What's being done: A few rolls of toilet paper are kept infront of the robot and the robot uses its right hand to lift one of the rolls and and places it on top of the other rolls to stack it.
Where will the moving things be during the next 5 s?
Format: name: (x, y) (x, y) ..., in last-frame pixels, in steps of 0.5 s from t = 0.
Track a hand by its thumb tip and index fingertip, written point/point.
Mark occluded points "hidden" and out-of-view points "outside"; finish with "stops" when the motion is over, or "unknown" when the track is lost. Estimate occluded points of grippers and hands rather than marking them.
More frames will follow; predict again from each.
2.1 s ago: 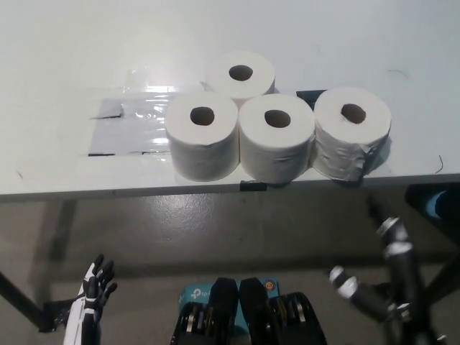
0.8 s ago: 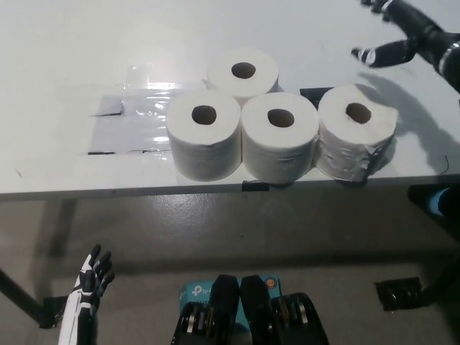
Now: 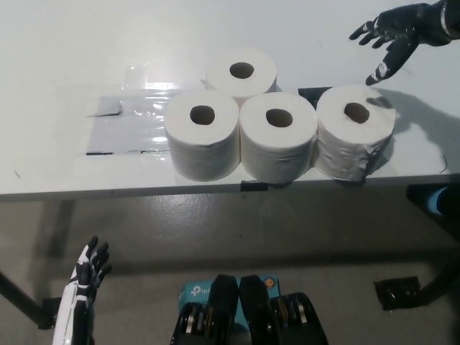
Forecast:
wrinkled white toilet paper roll: (354, 133) (354, 133) (354, 133) (354, 133) (354, 133) (354, 133) (353, 132) (351, 129) (352, 125) (358, 117) (365, 103)
left robot hand: (86, 263)/(96, 238) (86, 262)/(96, 236) (86, 262)/(96, 236) (86, 262)/(96, 236) (86, 262)/(96, 235) (86, 262)/(96, 235) (85, 261)/(96, 235) (85, 260)/(95, 234) (84, 257)/(94, 230) (82, 254)/(93, 226) (82, 253)/(93, 226)
right robot hand: (367, 83)/(350, 39) (372, 100)/(352, 58) (367, 114)/(342, 72) (363, 119)/(339, 80) (362, 119)/(340, 75) (359, 119)/(335, 78) (353, 121)/(331, 85) (347, 118)/(329, 87) (347, 113)/(338, 81) (354, 104)/(345, 72) (366, 93)/(358, 60)

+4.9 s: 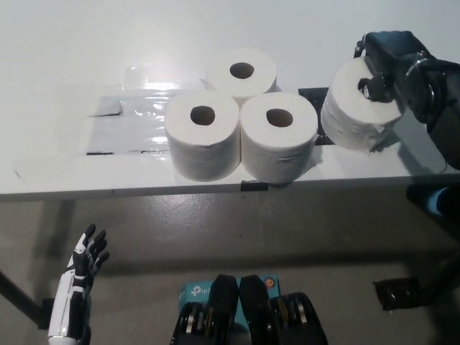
wrinkled white toilet paper roll: (363, 103) (374, 101) (363, 61) (331, 13) (291, 30) (267, 68) (261, 68) (261, 65) (266, 65) (255, 64) (255, 64)
right robot hand: (363, 92)/(354, 60) (378, 98)/(374, 60) (369, 68)/(367, 18) (339, 11)/(336, 0) (299, 25)/(289, 0) (267, 63)/(254, 19) (258, 63)/(244, 21) (257, 58)/(245, 16) (262, 60)/(229, 0) (254, 36)/(234, 0) outside

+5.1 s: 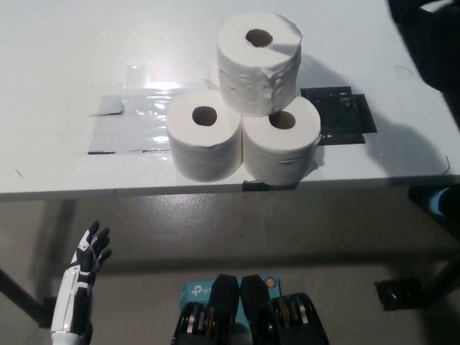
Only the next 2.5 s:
left robot hand: (87, 250)/(97, 222) (93, 236)/(101, 211) (96, 226)/(105, 201) (94, 234)/(103, 209) (92, 248)/(100, 223) (95, 246)/(103, 221)
right robot hand: outside (343, 24)/(388, 0) (417, 126)/(459, 61) (384, 232)/(440, 174) (327, 280)/(371, 233) (321, 284)/(359, 237)

